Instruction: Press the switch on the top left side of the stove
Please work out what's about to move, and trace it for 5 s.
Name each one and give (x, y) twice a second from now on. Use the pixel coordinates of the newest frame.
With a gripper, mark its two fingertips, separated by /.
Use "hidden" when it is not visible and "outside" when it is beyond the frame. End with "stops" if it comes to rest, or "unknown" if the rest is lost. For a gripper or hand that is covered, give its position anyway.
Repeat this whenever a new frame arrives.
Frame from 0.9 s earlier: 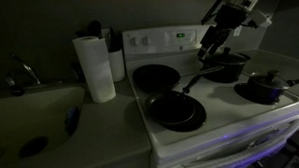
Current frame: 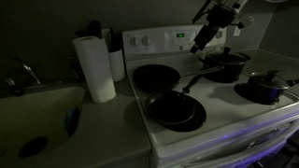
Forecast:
gripper: (199, 48)/(193, 52) (185, 48)/(180, 51) (170, 48)/(165, 52) (165, 50)/(160, 53) (156, 46)/(152, 50) (142, 45)/(140, 48) (130, 37)/(130, 37) stops

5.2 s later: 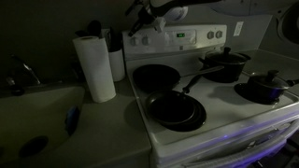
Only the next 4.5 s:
gripper: (130, 35)/(130, 35) (130, 36)/(130, 36) (130, 36)/(130, 36) (130, 36)/(130, 36) (128, 42)/(128, 42) (128, 42)/(128, 42) (130, 46)/(130, 46) (133, 42)/(133, 42) (142, 39)/(142, 39) (151, 38)/(148, 40)

